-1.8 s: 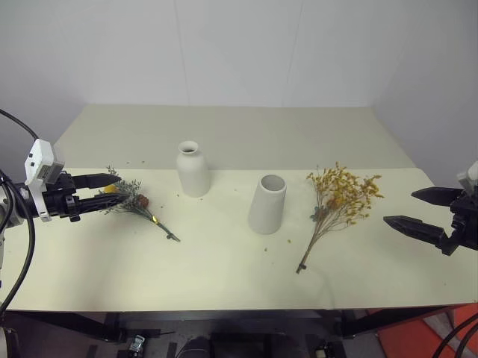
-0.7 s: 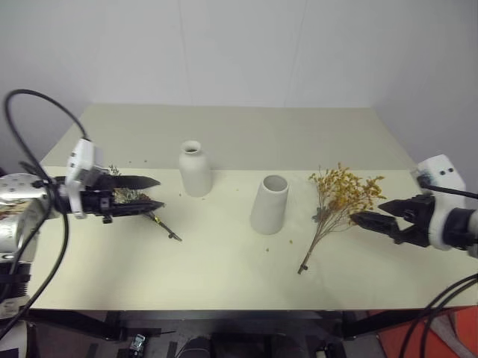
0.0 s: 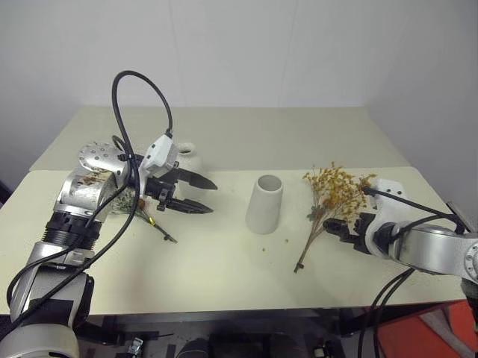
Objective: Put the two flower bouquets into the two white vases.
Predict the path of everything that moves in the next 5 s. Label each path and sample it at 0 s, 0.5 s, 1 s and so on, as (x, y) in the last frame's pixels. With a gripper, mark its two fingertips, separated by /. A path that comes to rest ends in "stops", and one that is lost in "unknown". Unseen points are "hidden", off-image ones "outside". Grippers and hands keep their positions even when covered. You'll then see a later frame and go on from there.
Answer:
yellow flower bouquet: (337, 205) (334, 204) (333, 204) (333, 204) (333, 201) (330, 201) (317, 194) (349, 150) (385, 79) (364, 45) (336, 52)
left gripper: (218, 188)/(214, 210) (220, 192)/(215, 215) (219, 195)/(215, 218) (221, 195)/(217, 218) (219, 195)/(217, 217) (219, 194)/(216, 216) (219, 194)/(217, 216) (218, 193)/(216, 215) (214, 183)/(213, 206) (211, 173)/(210, 195) (208, 174)/(207, 195)
right gripper: (335, 222)/(323, 224) (308, 222)/(299, 224) (311, 226)/(304, 231) (308, 227)/(301, 234) (294, 217)/(284, 225) (296, 212)/(288, 221) (300, 214)/(296, 220) (333, 184)/(330, 189) (355, 130)/(351, 132) (326, 104)/(320, 104) (297, 117)/(291, 117)

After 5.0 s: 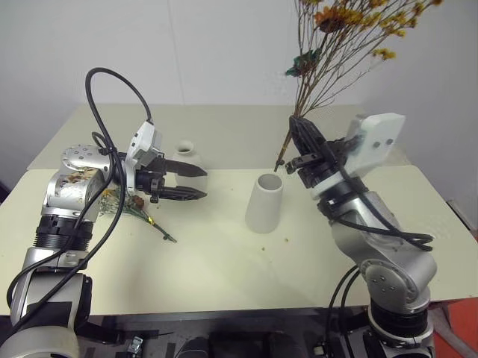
yellow flower bouquet: (336, 52) (316, 63) (315, 74) (294, 114) (273, 137) (265, 140) (261, 139) stops
left gripper: (208, 174)/(207, 195) (206, 174)/(206, 194) (204, 174)/(204, 194) (205, 174)/(205, 195) (206, 175)/(207, 195) (205, 174)/(206, 194) (195, 169)/(200, 187) (182, 180)/(188, 187) (174, 174)/(178, 179) (127, 183)/(130, 195) (116, 195)/(113, 213)
right gripper: (297, 117)/(291, 117) (283, 137)/(277, 138) (287, 144)/(274, 145) (285, 164)/(269, 168) (293, 166)/(265, 182) (304, 180)/(278, 203) (302, 196)/(286, 231) (276, 193)/(267, 226) (255, 193)/(246, 218) (247, 193)/(237, 215) (244, 191)/(234, 212)

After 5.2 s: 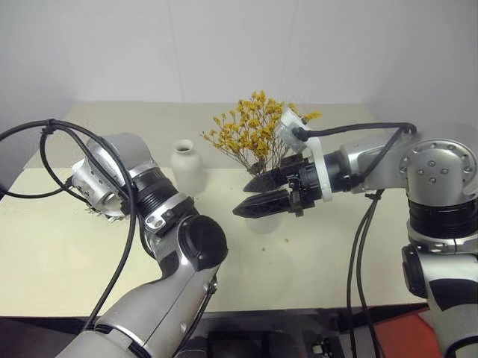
green bouquet with pine cone: (134, 203) (134, 203) (134, 203) (131, 202) (131, 202) (130, 202) hidden hidden hidden (90, 69) (87, 48)
left gripper: (128, 195)/(122, 216) (136, 198)/(126, 218) (144, 203)/(134, 223) (147, 207)/(138, 225) (146, 209)/(139, 223) (146, 213)/(142, 220) (144, 213)/(142, 218) (145, 210)/(143, 215) (112, 169)/(111, 173) (99, 119)/(99, 123) (114, 101)/(115, 104)
right gripper: (243, 190)/(232, 212) (239, 192)/(228, 216) (241, 192)/(229, 214) (247, 196)/(234, 222) (247, 199)/(234, 226) (248, 202)/(235, 230) (248, 202)/(235, 230) (249, 203)/(235, 230) (251, 207)/(238, 235) (256, 205)/(241, 231) (255, 200)/(238, 225)

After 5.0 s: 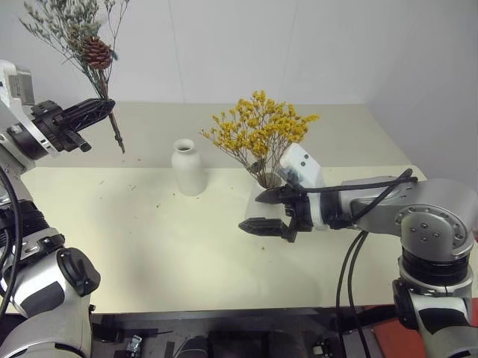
green bouquet with pine cone: (87, 48) (111, 47) (135, 45) (169, 46) (205, 57) (214, 66) (224, 101) (227, 109) (228, 109) stops
left gripper: (114, 101)/(115, 104) (135, 97)/(136, 100) (156, 93)/(156, 96) (179, 93)/(179, 96) (199, 107)/(199, 110) (203, 116)/(203, 119) (194, 111)/(203, 129) (174, 117)/(186, 137) (161, 131)/(173, 152) (187, 116)/(199, 136) (170, 147)/(179, 168)
right gripper: (255, 200)/(238, 225) (252, 194)/(232, 218) (250, 188)/(226, 210) (252, 186)/(226, 207) (261, 195)/(239, 216) (270, 198)/(247, 220) (270, 199)/(248, 221) (273, 199)/(250, 219) (274, 200)/(251, 220) (271, 200)/(247, 220) (288, 200)/(263, 219)

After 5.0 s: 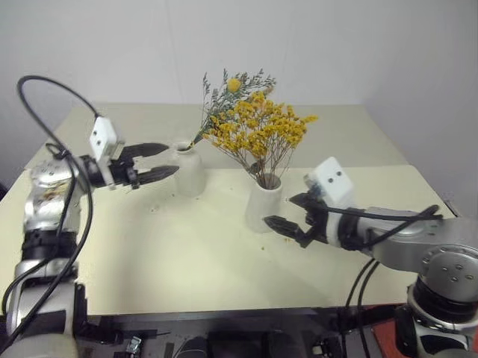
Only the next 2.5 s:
left gripper: (170, 147)/(179, 168) (156, 161)/(166, 182) (156, 156)/(167, 177) (157, 151)/(167, 172) (161, 151)/(172, 172) (164, 151)/(174, 172)
right gripper: (288, 200)/(263, 219) (344, 204)/(318, 226) (355, 198)/(329, 223) (356, 198)/(329, 223) (357, 201)/(332, 225) (356, 196)/(330, 221)

